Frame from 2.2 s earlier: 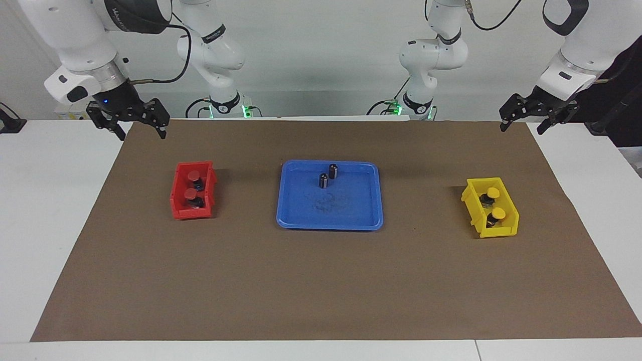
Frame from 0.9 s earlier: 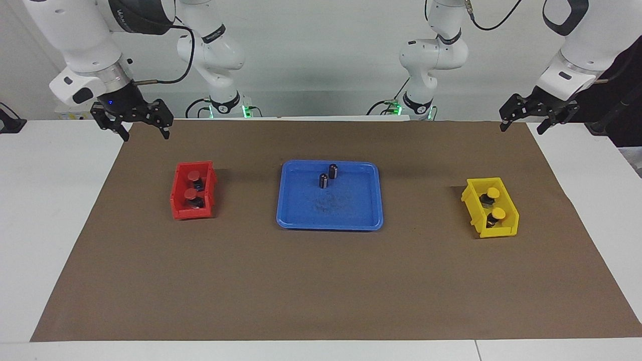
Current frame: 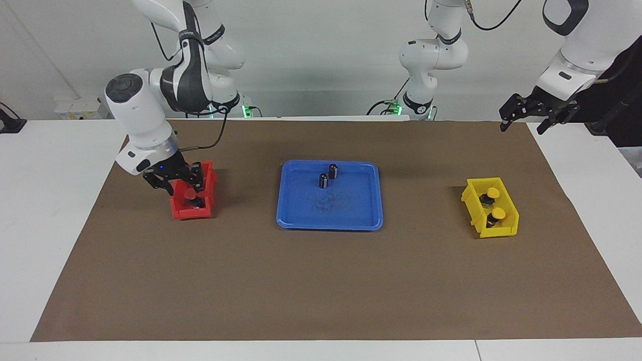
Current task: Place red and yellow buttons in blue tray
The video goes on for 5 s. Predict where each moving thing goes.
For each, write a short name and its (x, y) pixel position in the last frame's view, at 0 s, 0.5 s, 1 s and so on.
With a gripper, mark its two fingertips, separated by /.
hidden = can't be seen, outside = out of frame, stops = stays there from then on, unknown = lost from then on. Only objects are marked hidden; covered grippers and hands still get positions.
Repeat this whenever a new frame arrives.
red button: (194, 198) (194, 198) (194, 198) (194, 198) (198, 194) (239, 188) (313, 191) (323, 202) stops
yellow button: (496, 217) (496, 217) (496, 217) (496, 217) (496, 217) (496, 217) (496, 217) (496, 217) (496, 217) (506, 200) (400, 196)
robot's left gripper: (505, 129)/(539, 131) (505, 129)/(539, 131) (507, 128)/(541, 130) (511, 127)/(544, 128) (511, 132)/(544, 133) (505, 176)/(531, 176) (497, 206)/(520, 204) (490, 213)/(512, 211) (492, 215)/(504, 214) (512, 193)/(526, 192) (395, 193)/(408, 190)
robot's right gripper: (175, 195)/(198, 192) (183, 199)/(203, 197) (183, 200)/(202, 198) (184, 197)/(201, 196) (183, 192)/(196, 190) (244, 185)/(258, 185) (307, 191)/(319, 191) (317, 200)/(330, 200) (271, 195)/(295, 196) (184, 175)/(206, 172) (184, 178)/(204, 175)

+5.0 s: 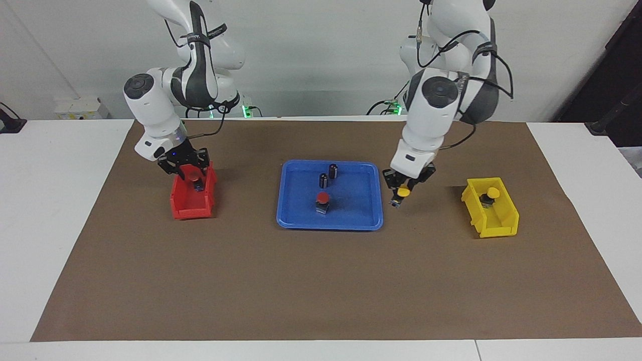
red button: (197, 180) (197, 180) (197, 180) (241, 179) (289, 186) (293, 195) (296, 200) stops
yellow button: (400, 196) (355, 196) (348, 202) stops
yellow button: (490, 197) (490, 197) (490, 197) (490, 197) (490, 197) (490, 197) (490, 197) (497, 193) (480, 184) (394, 189) (374, 198)
robot's left gripper: (395, 193)/(408, 190) (349, 194)/(361, 192) (342, 201)/(356, 198) (390, 187)/(419, 181) (491, 192)/(518, 190) (493, 192)/(513, 192) (486, 193)/(506, 192) (489, 196)/(500, 196) (491, 179)/(504, 177) (387, 190)/(399, 188) (367, 199)/(378, 197)
robot's right gripper: (184, 178)/(204, 175) (185, 180)/(204, 176) (189, 179)/(202, 177) (193, 170)/(207, 167) (284, 185)/(297, 184) (291, 197)/(304, 196) (285, 197)/(306, 195) (235, 178)/(266, 181) (167, 140)/(202, 142) (141, 132)/(178, 133) (140, 132)/(177, 132)

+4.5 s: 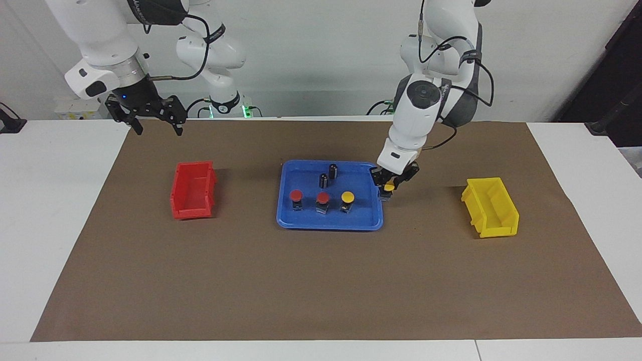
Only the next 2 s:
yellow button: (387, 190) (373, 199) (368, 204) stops
robot's left gripper: (383, 190)/(395, 188) (367, 199)/(378, 197) (362, 206)/(373, 204) (368, 200)/(392, 195) (422, 184)/(452, 181)

